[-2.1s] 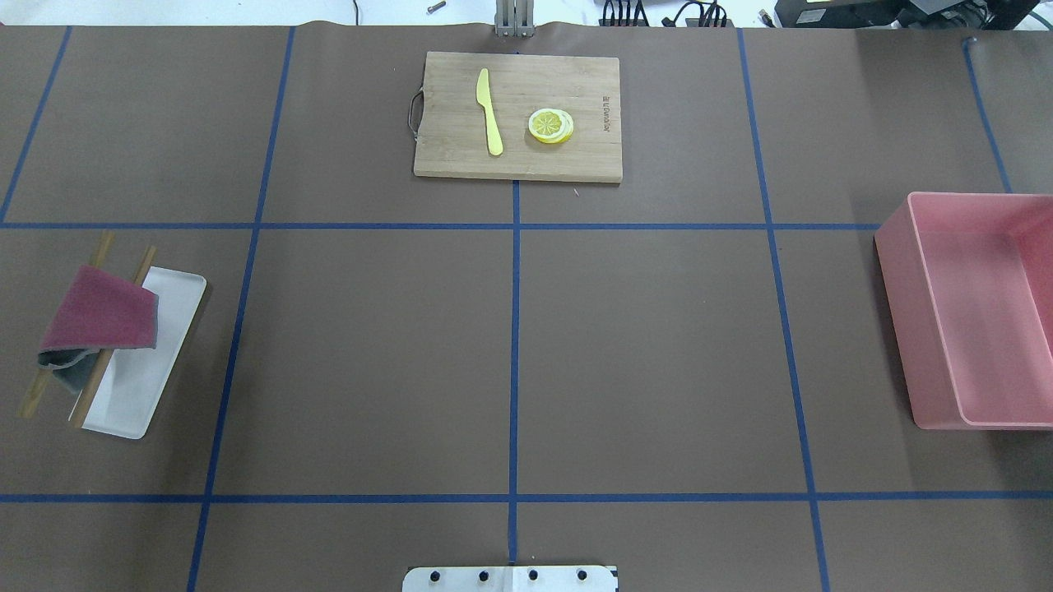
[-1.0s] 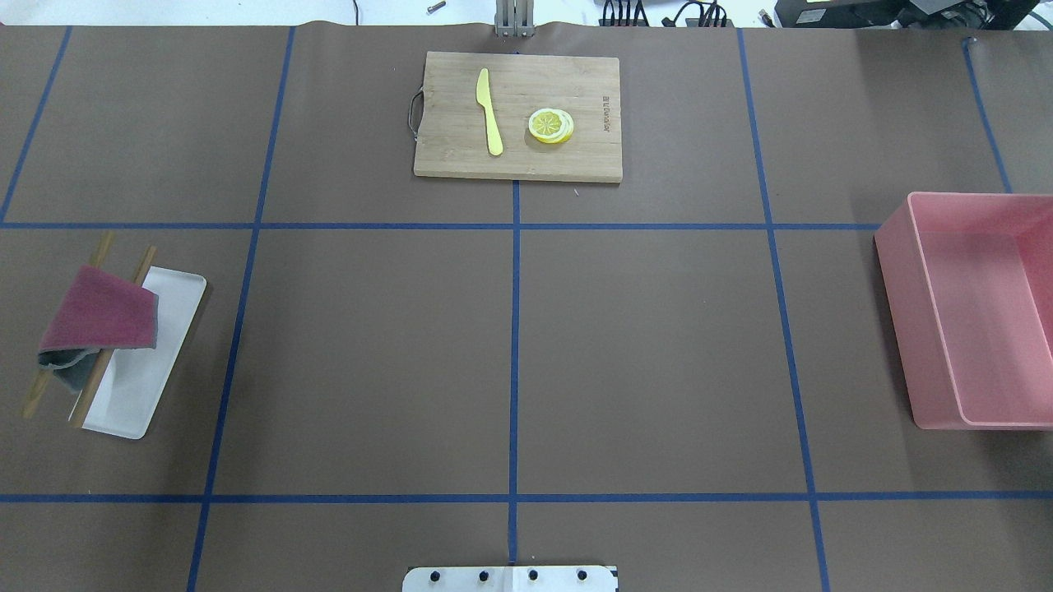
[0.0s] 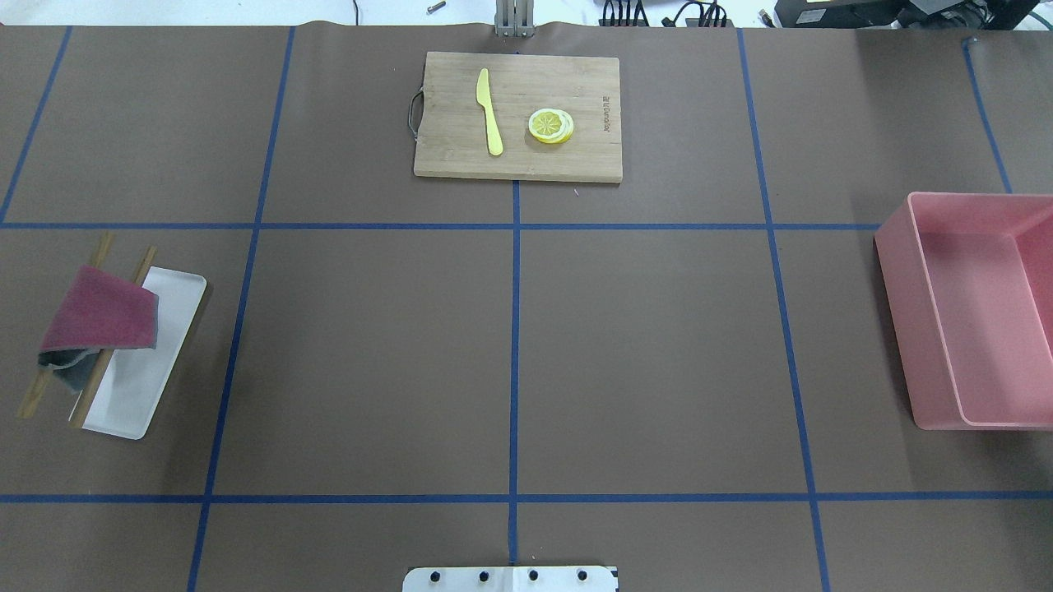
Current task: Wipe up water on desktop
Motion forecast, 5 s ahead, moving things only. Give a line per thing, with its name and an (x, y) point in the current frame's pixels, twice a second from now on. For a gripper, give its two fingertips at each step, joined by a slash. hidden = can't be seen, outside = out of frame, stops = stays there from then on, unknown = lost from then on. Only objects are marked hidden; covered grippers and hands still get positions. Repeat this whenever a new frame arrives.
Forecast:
pink and grey cloth: (99, 321) (99, 321) (99, 321) (100, 317) (102, 309) (105, 300) (196, 223) (334, 219) (424, 224) (502, 231) (523, 229)
robot's left gripper: outside outside (47, 281)/(87, 293) (71, 296)/(88, 301) (80, 296)/(82, 297) (102, 263)/(104, 263) (192, 182)/(193, 181) (309, 178)/(311, 176) (431, 211)/(432, 209) (484, 198)/(485, 196) (495, 189)/(496, 187)
robot's right gripper: outside (1049, 223)/outside (1035, 225)/outside (1035, 225)/outside (1034, 225)/outside (1008, 207)/outside (870, 181)/(927, 157) (688, 196)/(740, 156) (576, 219)/(633, 171) (525, 259)/(584, 208) (507, 287)/(563, 237)

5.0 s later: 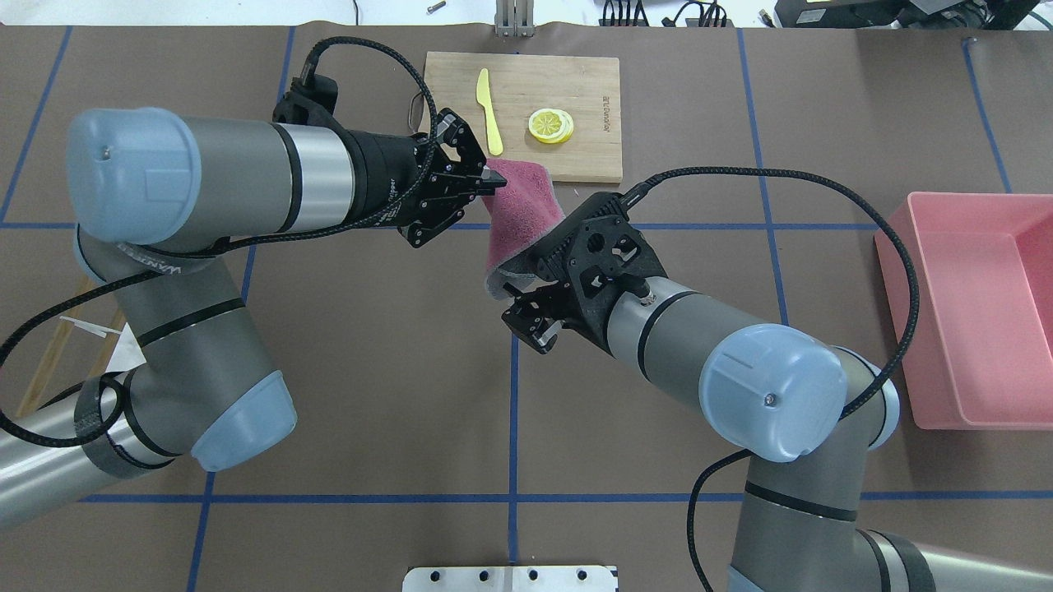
pink and grey cloth: (523, 229) (523, 230) (532, 259) (542, 291) (554, 249) (645, 245) (676, 260) (707, 274) (681, 286) (623, 301) (593, 326)
robot's left gripper: (494, 189)/(496, 187) (495, 193)/(496, 190) (494, 198)/(496, 194) (467, 214)/(487, 180) (350, 211)/(403, 171) (197, 189)/(273, 190) outside/(30, 177) outside outside outside outside
robot's right gripper: (507, 287)/(563, 236) (521, 263)/(543, 243) (534, 243)/(539, 239) (539, 233)/(541, 232) (583, 229)/(584, 228) (664, 215)/(666, 214) (737, 230)/(739, 230) (780, 265)/(782, 264) (698, 271)/(700, 271) (548, 304)/(550, 304) (586, 327)/(588, 327)

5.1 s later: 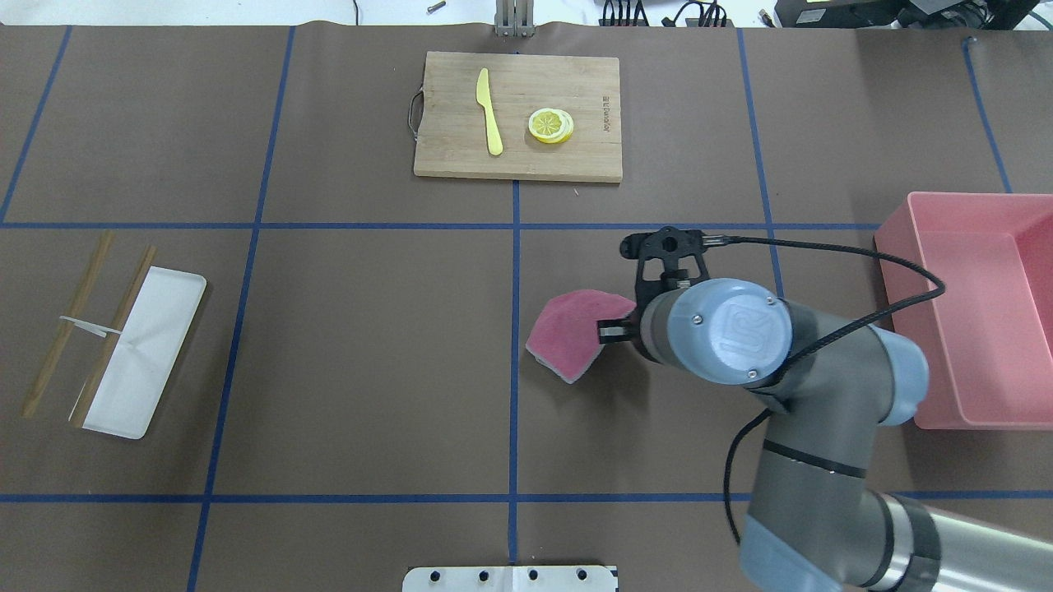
pink and grey cloth: (586, 332) (717, 333) (687, 335) (569, 362) (524, 376) (628, 370) (683, 361) (878, 290) (980, 303) (1037, 334) (995, 334)
robot's right gripper: (631, 327)/(633, 327) (810, 325)/(812, 325) (717, 325)/(718, 325) (542, 342)/(544, 342) (546, 354)/(548, 354) (695, 360)/(697, 360) (769, 310)/(771, 310) (939, 250)/(942, 250) outside outside outside

